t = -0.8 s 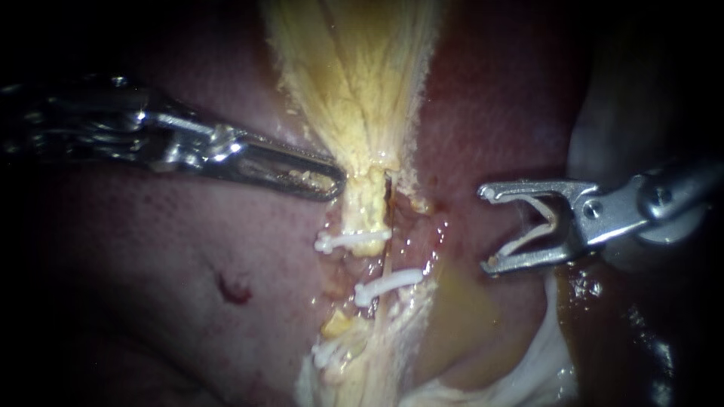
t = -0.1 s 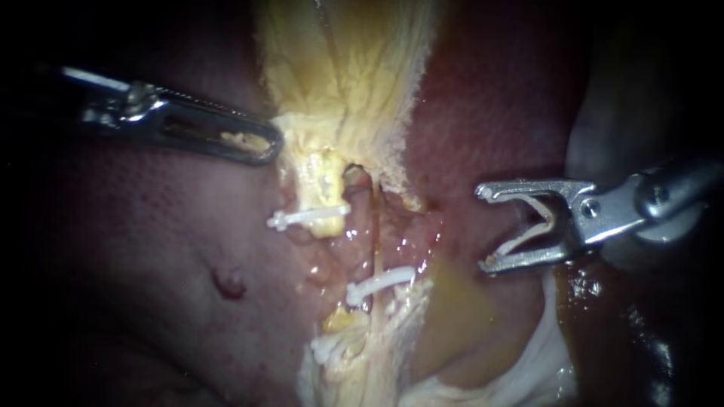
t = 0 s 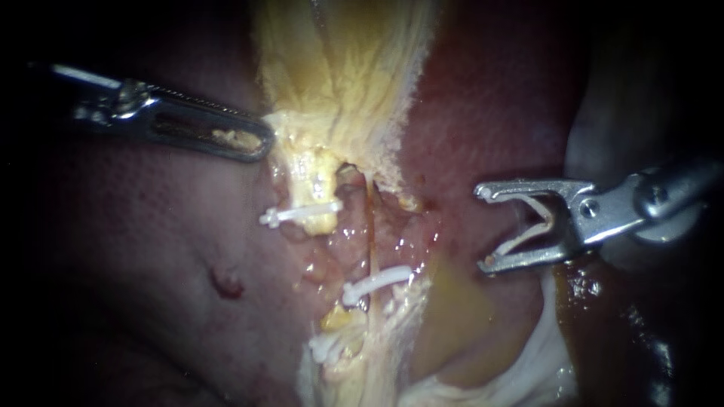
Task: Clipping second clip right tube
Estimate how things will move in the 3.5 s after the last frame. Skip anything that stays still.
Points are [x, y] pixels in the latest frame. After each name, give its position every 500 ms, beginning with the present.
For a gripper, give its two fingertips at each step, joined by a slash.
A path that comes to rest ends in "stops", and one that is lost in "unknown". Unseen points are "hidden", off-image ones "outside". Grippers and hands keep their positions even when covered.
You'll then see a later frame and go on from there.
white surgical clip: [516, 227] [460, 245] [425, 254] [396, 260] [387, 272] [383, 285] [379, 298] [369, 289]
right gripper: [475, 192]/[478, 268] [421, 217]/[424, 289] [390, 230]/[392, 294] [364, 237]/[361, 298] [351, 252]/[351, 310] [342, 269]/[347, 324] [333, 286]/[344, 339] [324, 286]/[331, 312]

